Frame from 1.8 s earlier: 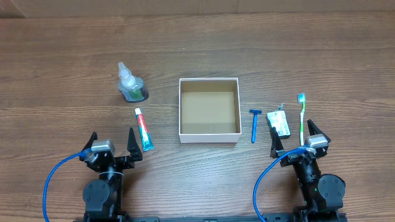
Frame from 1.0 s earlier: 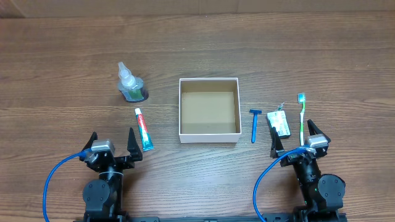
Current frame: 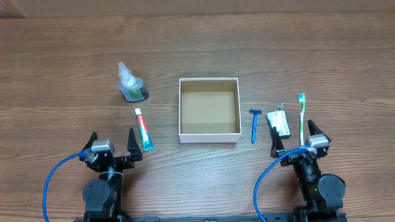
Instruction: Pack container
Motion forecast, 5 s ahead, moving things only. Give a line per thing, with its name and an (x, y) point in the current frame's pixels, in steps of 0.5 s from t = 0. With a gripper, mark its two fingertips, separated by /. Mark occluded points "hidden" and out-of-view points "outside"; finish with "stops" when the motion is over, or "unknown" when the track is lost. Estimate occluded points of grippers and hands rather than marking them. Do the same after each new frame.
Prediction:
small green and white packet: (278, 123) (278, 123) (278, 123) (278, 123) (278, 124) (278, 120) (267, 101) (209, 100) (198, 107) (193, 117) (191, 118)
robot's right gripper: (275, 128)/(308, 122) (293, 115)/(331, 110) (273, 94)/(304, 95) (268, 111)/(295, 112) (267, 123)/(292, 123) (273, 128)/(285, 127) (262, 96)/(276, 95) (195, 103)/(208, 98) (194, 111)/(207, 108) (188, 118)/(217, 110) (292, 86)/(326, 96)

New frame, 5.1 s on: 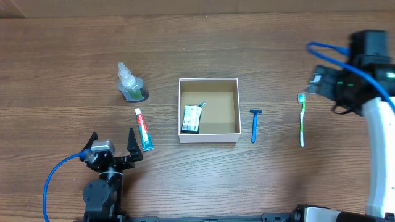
green toothbrush: (302, 120) (302, 120) (302, 120) (303, 120) (302, 118) (271, 110) (222, 97) (209, 109) (204, 114) stops
robot's right gripper: (312, 86)/(345, 100) (304, 112)/(329, 127) (291, 121)/(319, 130) (297, 128)/(309, 132) (297, 127)/(298, 128) (277, 104)/(278, 105) (222, 112)/(226, 111) (226, 118)/(230, 117) (248, 110)/(281, 111) (252, 119)/(279, 125) (252, 123)/(272, 127)

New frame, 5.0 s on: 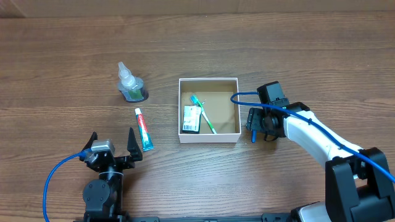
blue razor: (254, 125) (257, 126) (246, 123) (231, 118) (222, 118) (220, 121) stops
robot's left gripper: (94, 130)/(128, 126) (94, 130)/(128, 126) (94, 130)/(128, 126) (94, 130)/(128, 126) (94, 130)/(128, 126) (94, 130)/(128, 126) (94, 130)/(128, 126) (94, 130)/(128, 126) (94, 130)/(128, 126) (94, 130)/(128, 126) (118, 126)/(149, 132)
robot's right gripper: (252, 123)/(272, 127) (255, 125)/(272, 129) (265, 133)/(268, 133) (260, 101)/(263, 101) (220, 107)/(234, 106) (291, 101)/(325, 113) (306, 99)/(339, 115) stops

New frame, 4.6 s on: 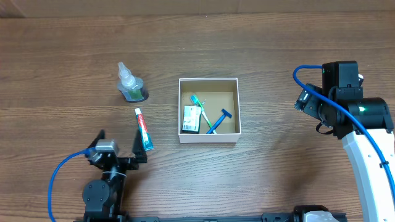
clear soap pump bottle: (131, 85) (131, 85) (131, 85) (131, 85) (131, 85) (131, 85) (131, 86) (130, 80) (181, 77) (200, 82) (206, 87)
robot's left gripper: (103, 128)/(136, 127) (112, 120)/(145, 126) (109, 82)/(144, 82) (113, 75)/(143, 72) (116, 72)/(134, 69) (116, 67)/(133, 64) (120, 65)/(129, 64) (115, 50)/(122, 49) (179, 31)/(186, 32) (208, 49)/(215, 50) (208, 58)/(216, 59)

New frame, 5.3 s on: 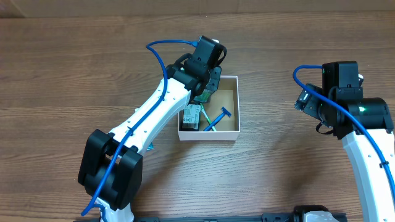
clear soap pump bottle: (203, 87) (206, 90) (210, 91) (206, 89) (207, 91) (206, 91) (207, 95) (210, 109) stops
robot's left gripper: (202, 64)/(216, 66) (206, 64)/(212, 65) (212, 65)/(221, 66) (211, 65)/(225, 68) (213, 69)/(221, 71) (215, 69)/(219, 70) (211, 75)/(217, 77) (206, 82)/(213, 83) (153, 98)/(166, 96) (142, 126)/(155, 122) (135, 129)/(154, 122)

